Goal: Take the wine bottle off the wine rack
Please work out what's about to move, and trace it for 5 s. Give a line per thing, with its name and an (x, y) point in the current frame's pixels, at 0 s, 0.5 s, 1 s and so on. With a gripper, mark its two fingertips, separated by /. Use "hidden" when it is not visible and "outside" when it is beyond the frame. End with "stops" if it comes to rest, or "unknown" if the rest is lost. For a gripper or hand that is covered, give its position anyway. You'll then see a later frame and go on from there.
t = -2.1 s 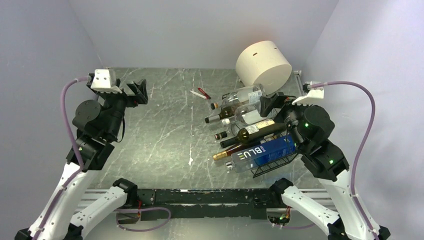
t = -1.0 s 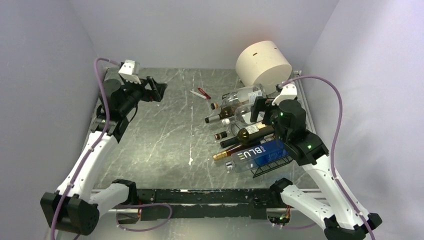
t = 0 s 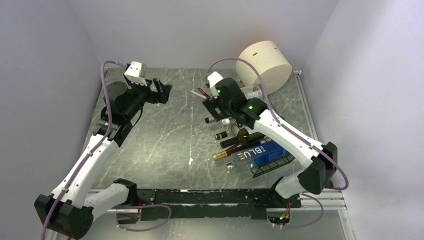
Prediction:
clear bottle with black cap: (241, 97) (241, 97) (241, 97) (241, 97) (241, 97) (239, 96) (238, 95) (233, 94) (231, 92) hidden (184, 93)
robot's left gripper: (153, 81)/(172, 85) (145, 81)/(165, 84) (143, 82)/(164, 84) (143, 82)/(164, 84) (143, 81)/(163, 84) (143, 82)/(163, 84) (143, 82)/(163, 84) (143, 82)/(163, 85) (142, 83)/(162, 85) (135, 83)/(156, 83) (125, 83)/(146, 80)
robot's right gripper: (215, 110)/(232, 97) (217, 114)/(225, 97) (216, 112)/(220, 96) (219, 110)/(221, 95) (220, 107)/(221, 97) (219, 100)/(220, 93) (221, 94)/(223, 88) (220, 88)/(224, 82) (215, 76)/(220, 71) (193, 64)/(199, 60) (175, 77)/(181, 75)

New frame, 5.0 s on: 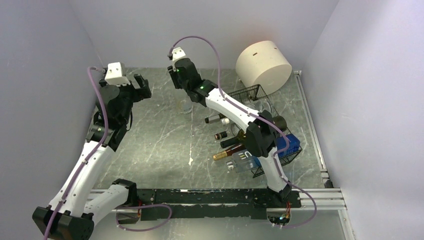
robot's left gripper: (125, 83)/(146, 80) (135, 82)/(155, 82) (136, 82)/(156, 82) (137, 82)/(157, 82) (141, 83)/(161, 83) (146, 86)/(165, 86) stops
robot's right gripper: (175, 77)/(181, 75) (179, 72)/(185, 70) (181, 75)/(187, 73) (174, 69)/(192, 63) (195, 85)/(213, 74) (220, 117)/(235, 102) (232, 129)/(240, 110) (231, 130)/(232, 113) (229, 128)/(228, 115) (228, 122)/(228, 114) (230, 114)/(232, 106)

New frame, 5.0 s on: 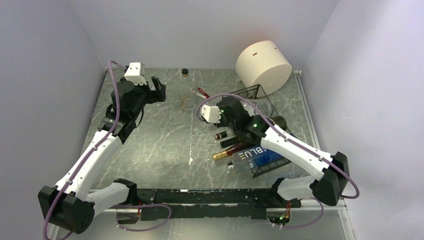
clear bottle with silver cap: (250, 112) (244, 110) (236, 109) (207, 112) (177, 122) (164, 112) (163, 99) (167, 96) stops
robot's left gripper: (146, 86)/(165, 86) (143, 86)/(163, 86) (139, 85)/(160, 84) (139, 84)/(159, 84) (113, 85)/(135, 79) (110, 87)/(132, 80) (112, 86)/(134, 80) stops
robot's right gripper: (230, 113)/(232, 106) (226, 106)/(230, 99) (220, 101)/(225, 94) (200, 97)/(205, 90) (165, 108)/(170, 102) (152, 94)/(158, 90) (155, 85)/(161, 82) (160, 80)/(167, 77) (160, 79)/(167, 77) (153, 63)/(169, 57) (192, 98)/(210, 84)

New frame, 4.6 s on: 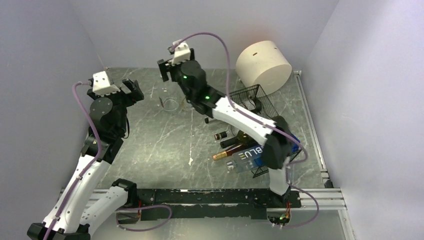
dark green wine bottle: (257, 131) (257, 131) hidden (257, 131) (257, 131) (257, 131) (254, 129) hidden (237, 112) (212, 111) (176, 112)
robot's left gripper: (113, 86)/(135, 80) (116, 86)/(138, 81) (120, 86)/(141, 81) (123, 85)/(144, 81) (124, 85)/(145, 81) (125, 85)/(146, 81) (125, 85)/(146, 81) (126, 85)/(147, 81) (126, 85)/(146, 81) (123, 85)/(144, 81) (120, 85)/(141, 80)
robot's right gripper: (161, 64)/(180, 57) (204, 112)/(220, 94) (229, 142)/(231, 119) (231, 149)/(227, 130) (230, 149)/(226, 133) (233, 146)/(231, 136) (229, 137)/(228, 131) (231, 124)/(232, 117) (224, 108)/(227, 102) (201, 87)/(206, 82) (167, 93)/(172, 90)

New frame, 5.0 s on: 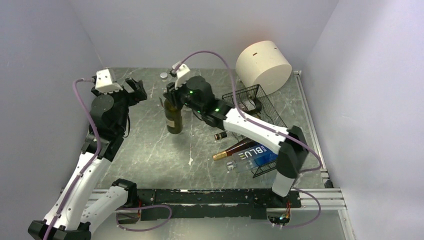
dark green wine bottle: (173, 113) (143, 103) (146, 98) (148, 95) stops
robot's left gripper: (119, 85)/(140, 80) (100, 88)/(122, 79) (100, 88)/(121, 79) (100, 88)/(122, 79) (101, 88)/(123, 79) (102, 88)/(123, 79) (103, 88)/(125, 79) (115, 88)/(136, 81) (116, 87)/(137, 81) (119, 87)/(140, 81) (123, 86)/(143, 81)
robot's right gripper: (164, 94)/(169, 90) (134, 87)/(140, 84) (136, 84)/(141, 81) (140, 79)/(145, 77) (132, 78)/(146, 70) (129, 73)/(145, 64) (178, 92)/(197, 81) (228, 127)/(245, 107) (246, 166)/(246, 142) (252, 174)/(247, 151) (246, 169)/(242, 147)

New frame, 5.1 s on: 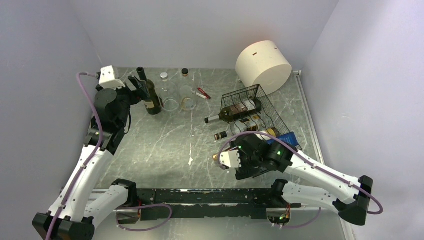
blue square bottle: (263, 151) (263, 151) (264, 150) (264, 145) (262, 134) (236, 120) (195, 114) (182, 122) (183, 120) stops
robot's right gripper: (247, 168)/(243, 147) (247, 162)/(244, 147) (246, 159)/(244, 144) (245, 149)/(247, 134) (247, 133)/(253, 119) (235, 116)/(245, 102) (183, 114)/(192, 101) (171, 117)/(181, 107) (174, 113)/(185, 105) (174, 111)/(186, 103) (173, 108)/(191, 95)

